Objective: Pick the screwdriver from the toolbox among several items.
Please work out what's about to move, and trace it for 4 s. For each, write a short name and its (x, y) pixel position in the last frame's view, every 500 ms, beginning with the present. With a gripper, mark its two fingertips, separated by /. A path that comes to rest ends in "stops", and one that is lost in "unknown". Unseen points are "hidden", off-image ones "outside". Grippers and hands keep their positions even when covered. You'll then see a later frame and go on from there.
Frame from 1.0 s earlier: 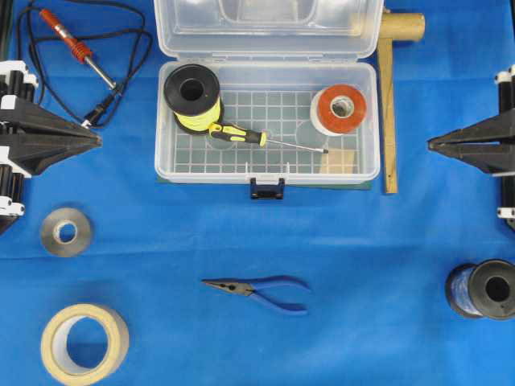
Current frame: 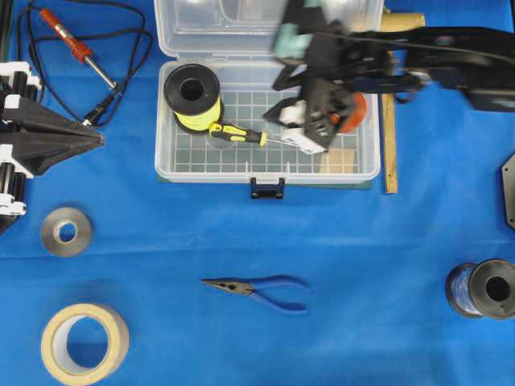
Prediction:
yellow and black screwdriver: (266, 140) (267, 140) (267, 140) (282, 128) (295, 226) (272, 256) stops
robot's left gripper: (95, 138)/(95, 144) (97, 140)/(96, 145) (98, 142)/(98, 147) (97, 142)/(97, 147) (97, 142)/(97, 147) (94, 141)/(93, 146) (90, 140)/(89, 146) (84, 140)/(83, 145) (85, 142)/(85, 148)
robot's right gripper: (262, 122)/(279, 83) (243, 145)/(261, 112) (238, 142)/(248, 124) (252, 127)/(263, 107) (256, 237)/(262, 210) (246, 269)/(250, 245) (243, 275)/(253, 234) (283, 260)/(291, 207) (407, 234)/(402, 179)

